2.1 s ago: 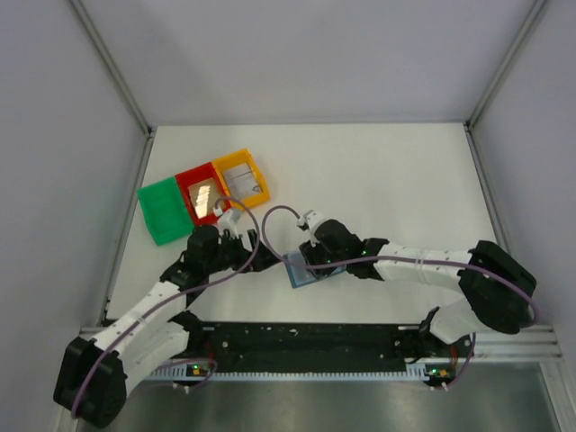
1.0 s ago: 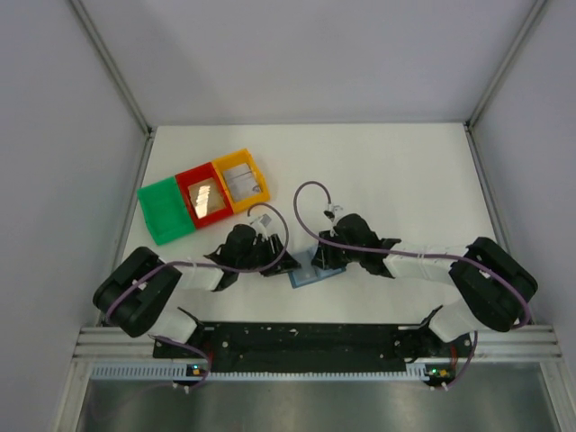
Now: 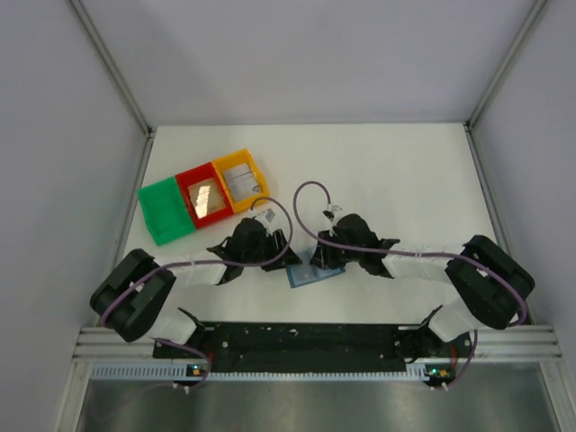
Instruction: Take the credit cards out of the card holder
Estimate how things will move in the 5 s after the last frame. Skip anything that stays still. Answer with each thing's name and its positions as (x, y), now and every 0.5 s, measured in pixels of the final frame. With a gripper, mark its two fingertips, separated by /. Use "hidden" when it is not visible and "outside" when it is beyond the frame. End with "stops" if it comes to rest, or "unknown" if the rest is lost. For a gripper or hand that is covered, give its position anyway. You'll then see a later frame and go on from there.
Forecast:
blue card holder: (314, 266) (318, 266) (318, 265) (318, 265) (319, 263) (320, 258) (320, 254) (317, 252) stops
robot's right gripper: (311, 262)/(317, 260) (311, 263)/(317, 261) (312, 265)/(318, 264) (304, 268)/(317, 258) (305, 274)/(313, 265) (305, 277)/(313, 266) (312, 270)/(314, 267) (319, 256)/(320, 255) (309, 264)/(320, 251) (311, 262)/(321, 251) (318, 252)/(324, 247)

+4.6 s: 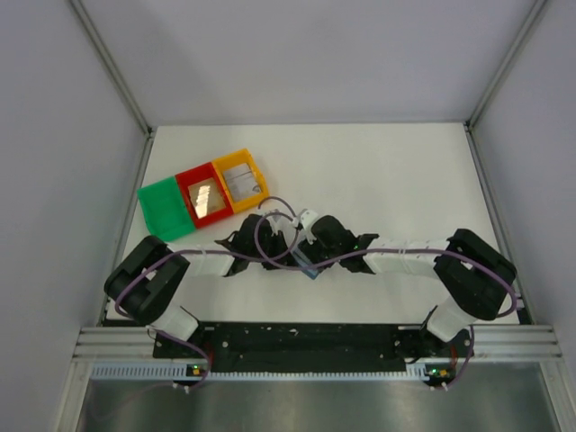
robot's left gripper: (296, 265)/(297, 264) (295, 264)/(296, 264) (294, 252)/(300, 250) (300, 251)/(304, 250) stops
robot's right gripper: (312, 260)/(321, 250) (320, 250)/(324, 246) (316, 250)/(318, 248) (314, 251)/(316, 249) (310, 258)/(317, 248) (315, 273)/(319, 264) (314, 272)/(316, 265) (313, 267)/(314, 265) (310, 267)/(311, 266) (305, 268)/(309, 259) (306, 268)/(312, 257)

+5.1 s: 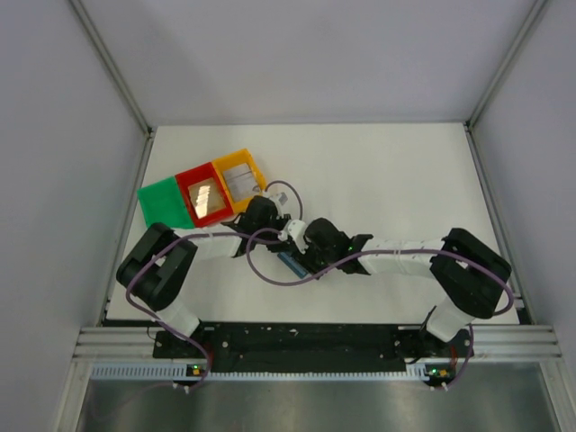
robot's left gripper: (298, 248)/(303, 248) (299, 249)/(303, 248) (291, 243)/(298, 242) (291, 242)/(298, 242) (288, 244)/(295, 244) (298, 251)/(305, 251) (309, 245)/(315, 246) (310, 247)/(316, 248) (305, 248)/(311, 249) stops
robot's right gripper: (305, 269)/(311, 258) (311, 262)/(313, 258) (310, 256)/(310, 256) (319, 243)/(319, 243) (309, 240)/(309, 240) (318, 256)/(319, 256) (317, 237)/(318, 237) (325, 250)/(325, 250) (326, 255)/(326, 255) (327, 263)/(327, 263) (311, 249)/(311, 249)

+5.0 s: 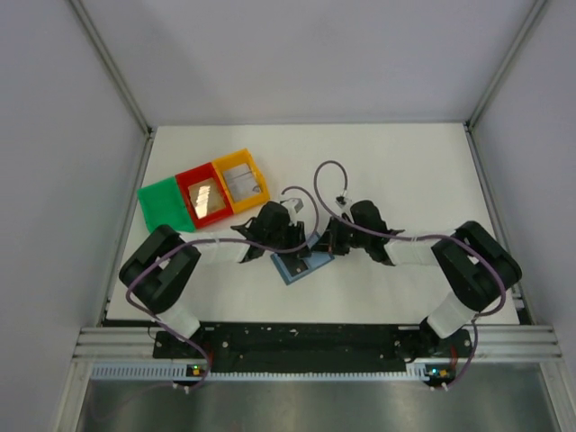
black credit card: (293, 262) (291, 262) (291, 262) (290, 263) (290, 263) (289, 264) (295, 263) (302, 263) (304, 262) stops
robot's left gripper: (303, 252)/(310, 253) (289, 250)/(294, 250) (286, 259)/(288, 259) (288, 260)/(289, 260) (275, 263)/(277, 262) (275, 267)/(277, 267) (278, 266)/(279, 266) (280, 264)/(281, 264) (284, 260)/(291, 259) (299, 262)/(302, 262) (298, 264)/(300, 263)
robot's right gripper: (311, 249)/(311, 249) (303, 246)/(304, 246) (298, 253)/(301, 253) (293, 254)/(295, 255) (292, 255)/(294, 256) (291, 255)/(293, 256) (297, 256)/(297, 256) (309, 256)/(309, 256) stops

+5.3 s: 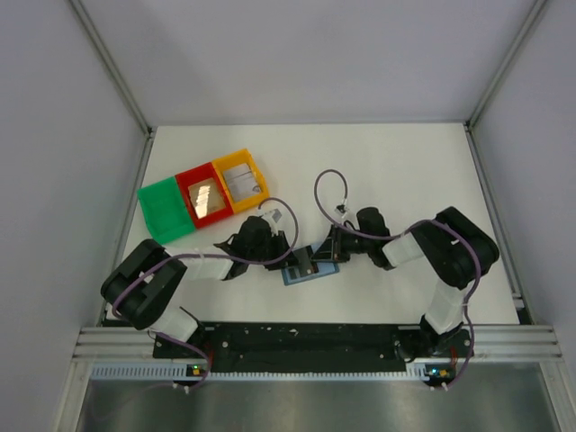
black credit card: (306, 261) (314, 255) (320, 238) (327, 215) (327, 213) (326, 212) (320, 210) (295, 203) (266, 211) (284, 245) (290, 251)
robot's left gripper: (298, 264)/(300, 264) (297, 265)/(299, 264) (292, 253)/(301, 251) (307, 233)/(315, 231) (316, 226)/(321, 225) (311, 227)/(317, 225) (319, 223)/(320, 222) (280, 206)/(280, 206) (261, 222)/(261, 222) (275, 253)/(275, 253) (279, 253)/(279, 253)
robot's right gripper: (311, 258)/(312, 258) (319, 250)/(319, 250) (324, 235)/(324, 235) (335, 213)/(335, 213) (332, 211)/(332, 211) (333, 211)/(333, 211) (332, 211)/(332, 211) (324, 212)/(335, 215) (317, 233)/(331, 224) (307, 246)/(309, 233) (303, 252)/(303, 246)

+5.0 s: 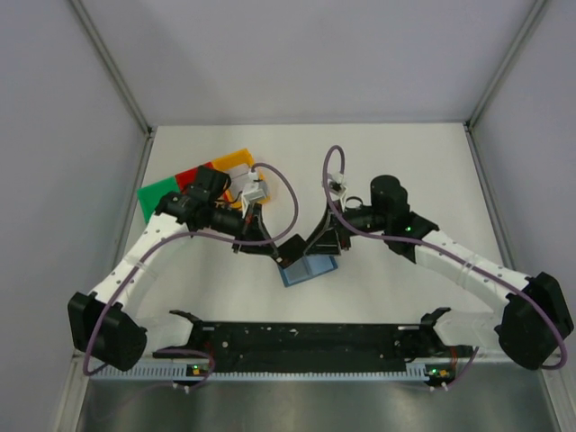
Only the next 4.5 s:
black credit card: (291, 251) (291, 246) (291, 245) (289, 247) (282, 247) (271, 246) (203, 221) (167, 201) (166, 201) (168, 208)
robot's left gripper: (279, 253)/(279, 253) (280, 246)/(280, 246) (278, 233)/(284, 251) (281, 229)/(286, 251) (288, 238)/(288, 242) (273, 241)/(273, 241) (203, 219)/(203, 219) (165, 190)/(165, 190) (166, 194)/(166, 194) (164, 203)/(166, 204)
robot's right gripper: (303, 252)/(303, 247) (302, 247)/(302, 247) (302, 251)/(302, 251) (301, 252)/(301, 252) (300, 254)/(300, 254) (299, 260)/(304, 241) (309, 260)/(323, 241) (311, 263)/(324, 243) stops

